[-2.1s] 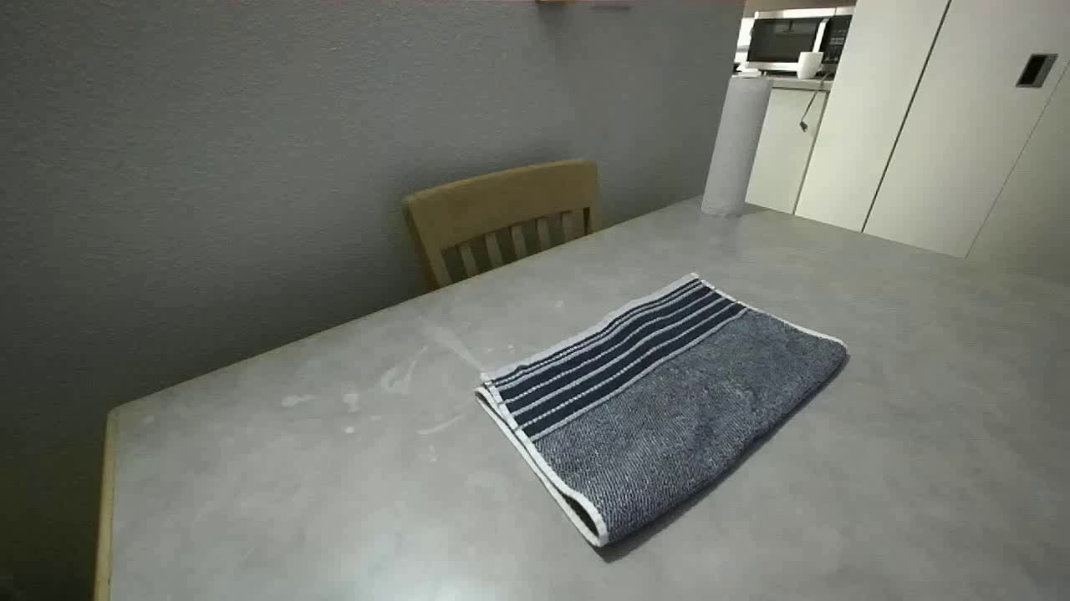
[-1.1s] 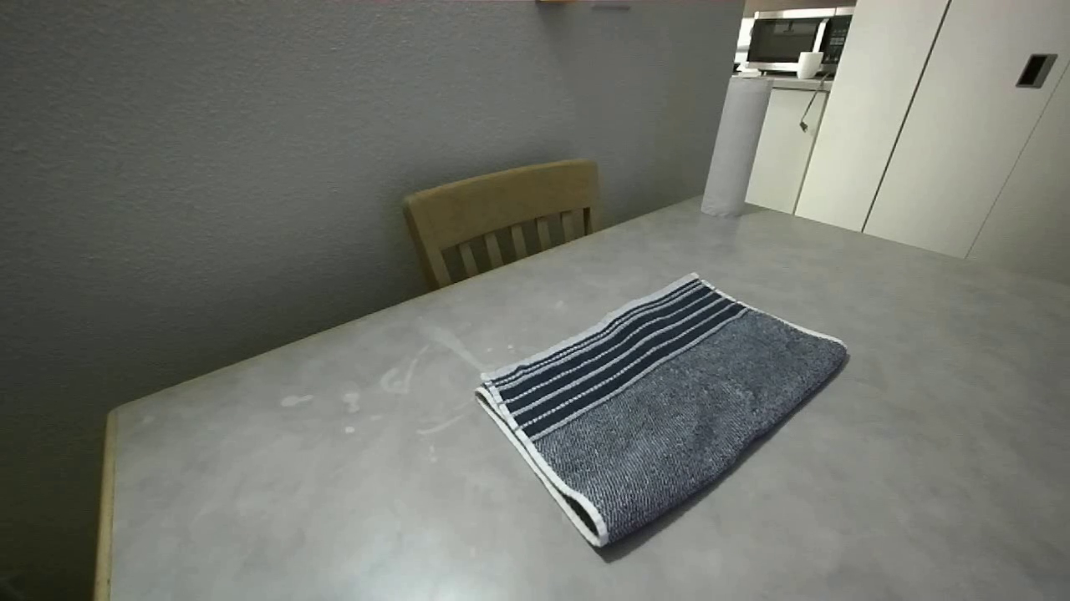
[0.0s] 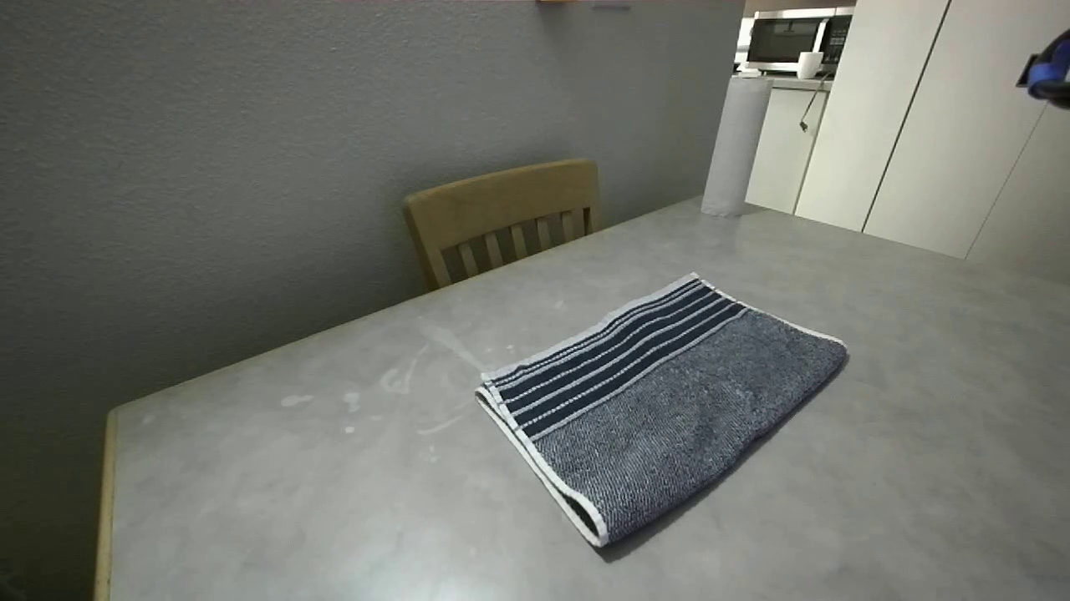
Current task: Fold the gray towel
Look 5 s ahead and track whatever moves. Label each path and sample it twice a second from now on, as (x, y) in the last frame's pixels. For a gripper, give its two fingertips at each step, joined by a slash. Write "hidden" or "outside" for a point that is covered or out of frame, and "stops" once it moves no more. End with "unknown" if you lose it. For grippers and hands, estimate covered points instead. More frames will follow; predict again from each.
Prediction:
gripper: outside outside (1012, 366)/(1022, 455) (977, 355)/(969, 433) (836, 374)/(786, 414) (784, 383)/(732, 418) (744, 375)/(689, 407) (650, 343)/(595, 372) (647, 345)/(591, 374) (623, 354)/(557, 384) (583, 389)/(516, 427)

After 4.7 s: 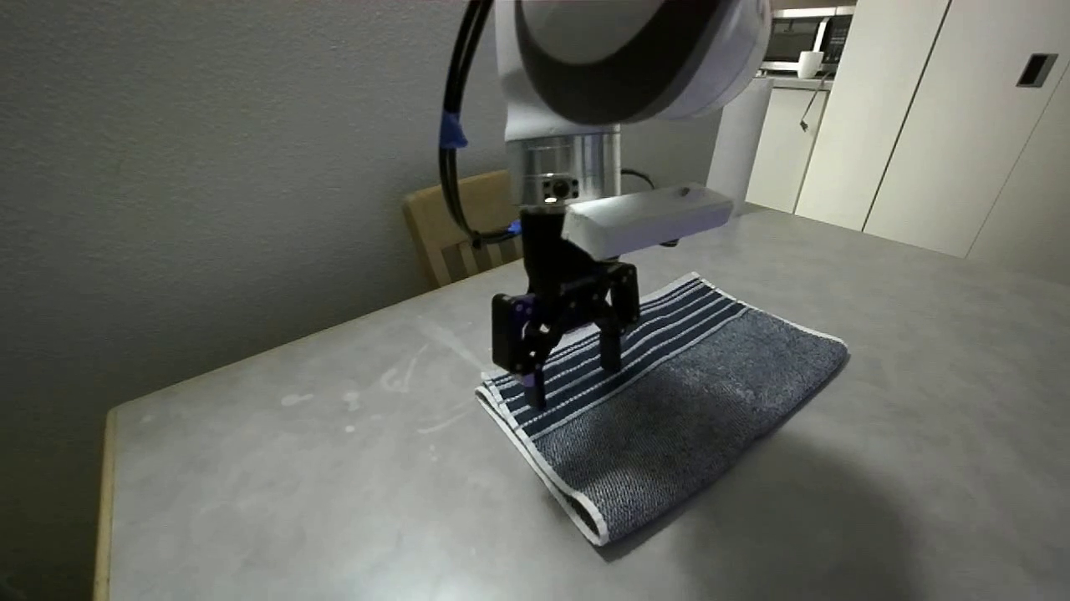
gripper: (607, 369)/(541, 403) (579, 391)/(512, 428) (605, 411)/(529, 457) (621, 397)/(537, 459) (597, 427)/(523, 482) (583, 419)/(510, 472) (586, 410)/(520, 466) (582, 404)/(518, 461) (582, 402)/(526, 453) stops

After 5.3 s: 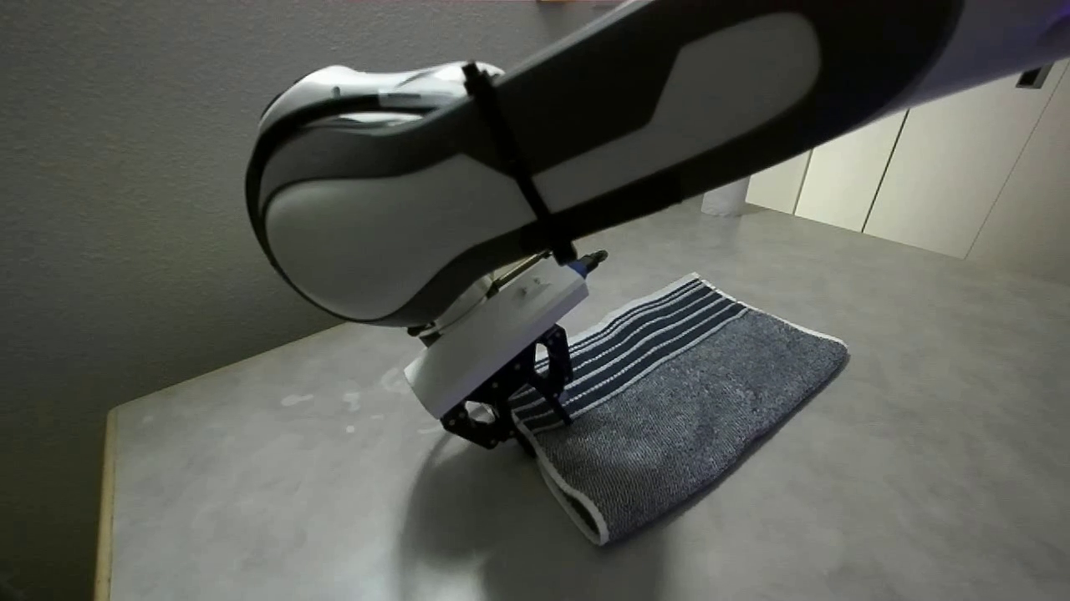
gray striped towel: (657, 399) (659, 397) (654, 395) (649, 392) (645, 391) (645, 391) (642, 390) (638, 384) (635, 375) (632, 366) (633, 365)
gripper: (564, 420)/(532, 449) (556, 428)/(537, 446) (546, 433)/(542, 436) (530, 421)/(526, 425) (520, 410)/(516, 414) (520, 410)/(516, 414) (519, 412)/(515, 415) (508, 392)/(504, 396) (501, 343)/(497, 347) (508, 316)/(506, 319) (522, 306)/(521, 309)

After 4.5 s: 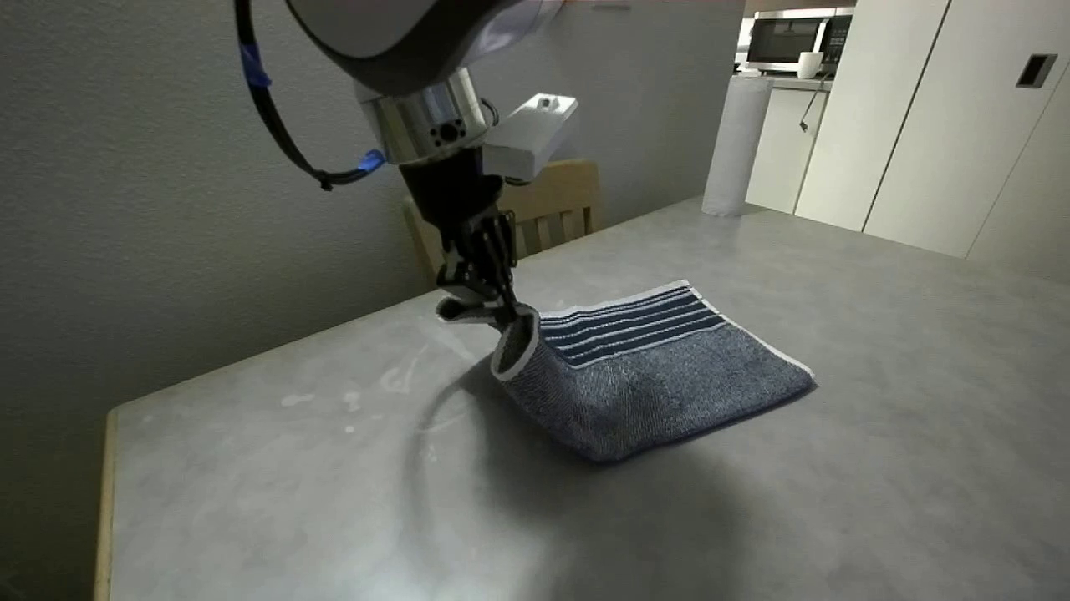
gray striped towel: (632, 366) (633, 365) (635, 364) (633, 362) (625, 354) (617, 347) (610, 344) (603, 343) (596, 342) (620, 325) (630, 327)
gripper: (510, 316)/(508, 319) (522, 306)/(521, 309) (523, 308)/(522, 311) (523, 308)/(523, 312) (518, 308)/(518, 311) (513, 273)/(512, 276) (503, 227)/(501, 230) (496, 249)/(494, 251) (530, 258)/(527, 260) (603, 215)/(599, 216) (656, 258)/(653, 260)

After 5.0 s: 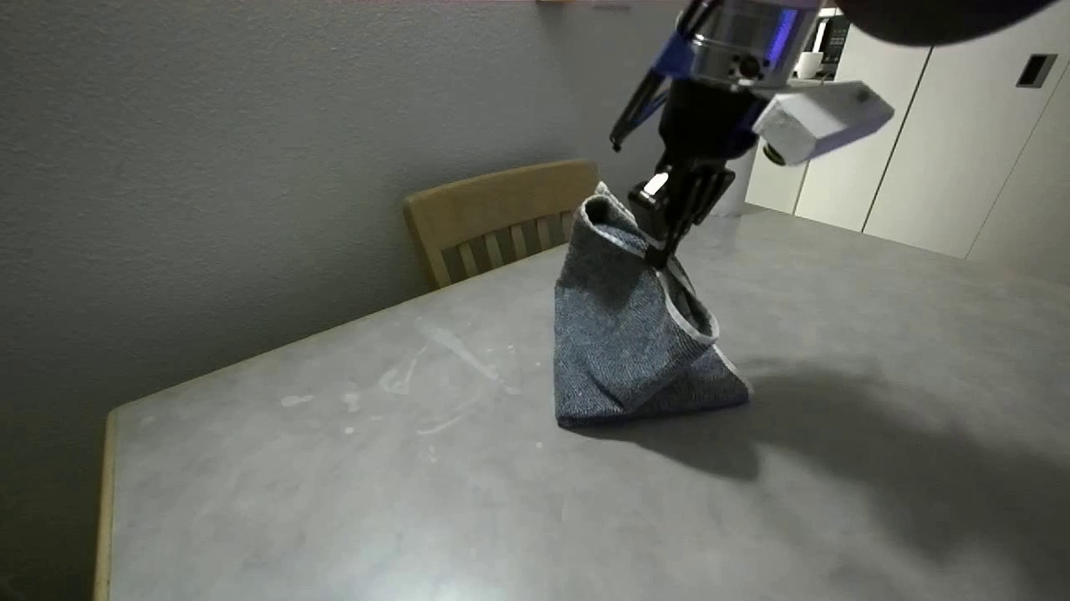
gray striped towel: (630, 327) (652, 337) (664, 318) (659, 342) stops
gripper: (656, 258)/(653, 260) (700, 288)/(698, 291) (709, 248)/(707, 250) (687, 237)/(685, 247) (679, 196)/(672, 229) (618, 149)/(591, 198) (587, 172)/(544, 219) (607, 201)/(561, 250) (664, 225)/(607, 275) (712, 260)/(645, 304) (732, 312)/(685, 327)

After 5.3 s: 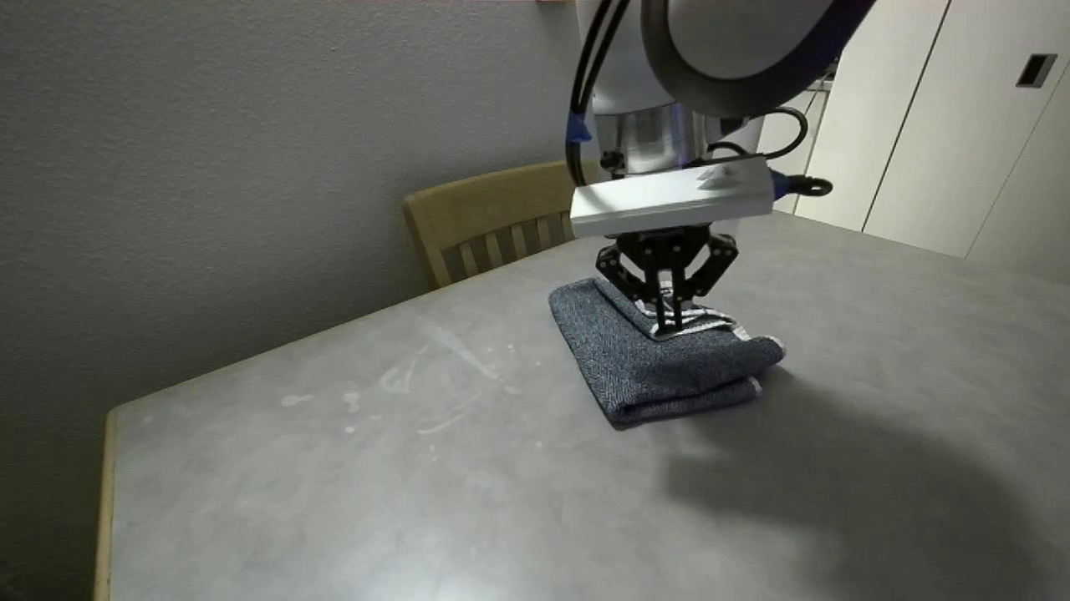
gripper: (678, 325)/(662, 326) (637, 322)/(636, 322) (644, 328)/(644, 328) (641, 334)/(641, 334) (644, 337)/(643, 337) (655, 331)/(654, 331) (654, 333)/(654, 333) (659, 344)/(659, 344) (660, 337)/(651, 335) (680, 326)/(632, 317) (691, 325)/(622, 312)

